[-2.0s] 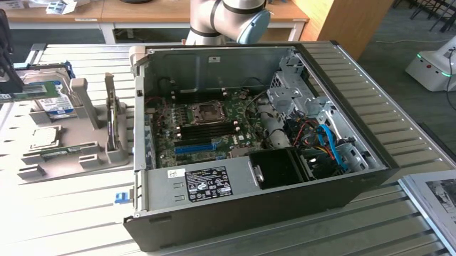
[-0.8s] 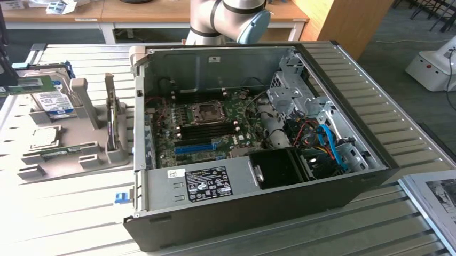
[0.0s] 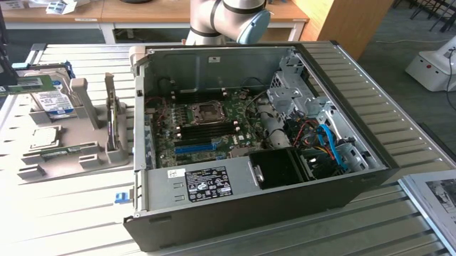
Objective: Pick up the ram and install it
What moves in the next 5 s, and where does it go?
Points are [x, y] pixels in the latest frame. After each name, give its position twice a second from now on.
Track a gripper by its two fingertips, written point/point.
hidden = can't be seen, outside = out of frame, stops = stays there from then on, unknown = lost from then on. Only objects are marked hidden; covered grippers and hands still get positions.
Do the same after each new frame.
green RAM stick: [1, 87] [3, 87] [6, 87] [12, 86] [18, 86] [24, 86] [32, 86] [40, 85] [48, 85] [56, 84] [63, 84]
black robot gripper: [6, 85]/[8, 82] [8, 84]/[11, 81] [12, 84]/[14, 81] [20, 83]/[22, 81] [27, 83]/[29, 80] [35, 82]/[36, 80] [43, 82]/[44, 79] [50, 82]/[52, 79] [58, 81]/[60, 78] [66, 81]/[68, 78] [74, 80]/[75, 78]

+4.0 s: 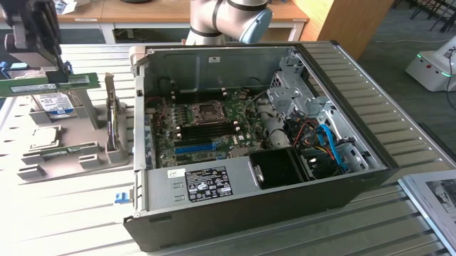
green RAM stick: [48, 85] [56, 84] [63, 84] [70, 84] [78, 83] [85, 83] [92, 82] [98, 82] [106, 82] [113, 81] [121, 80]
black robot gripper: [58, 81]/[60, 78] [66, 81]/[68, 78] [74, 80]/[75, 78] [82, 80]/[83, 77] [90, 80]/[90, 77] [97, 79]/[97, 76] [103, 79]/[104, 76] [110, 78]/[111, 76] [117, 78]/[118, 75] [125, 78]/[126, 75] [133, 78]/[133, 75]

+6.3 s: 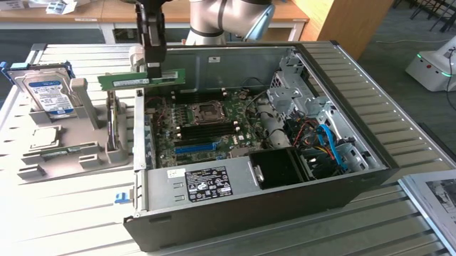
green RAM stick: [142, 80] [150, 79] [158, 79] [166, 79] [175, 79] [183, 78] [191, 78] [195, 78] [199, 77] [203, 77] [207, 77]
black robot gripper: [155, 76]/[155, 73] [162, 76]/[162, 73] [170, 75]/[170, 72] [178, 75]/[178, 72] [187, 75]/[187, 72] [196, 74]/[196, 71] [204, 74]/[204, 71] [208, 74]/[208, 71] [212, 74]/[212, 71] [216, 73]/[216, 71] [219, 74]/[219, 71]

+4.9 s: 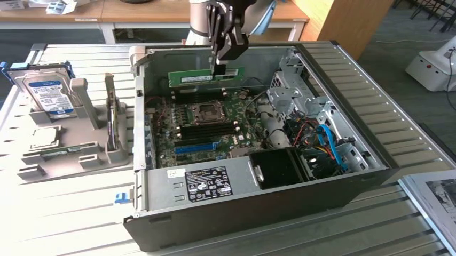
green RAM stick: [207, 77] [206, 80] [206, 83] [205, 86] [205, 88] [204, 90] [204, 90] [204, 90] [204, 89] stops
black robot gripper: [219, 73]/[219, 70] [219, 76]/[218, 73] [218, 79]/[218, 77] [218, 82]/[217, 80] [218, 86]/[217, 83] [217, 87]/[216, 84] [217, 87]/[216, 84] [217, 87]/[216, 84] [216, 86]/[216, 83] stops

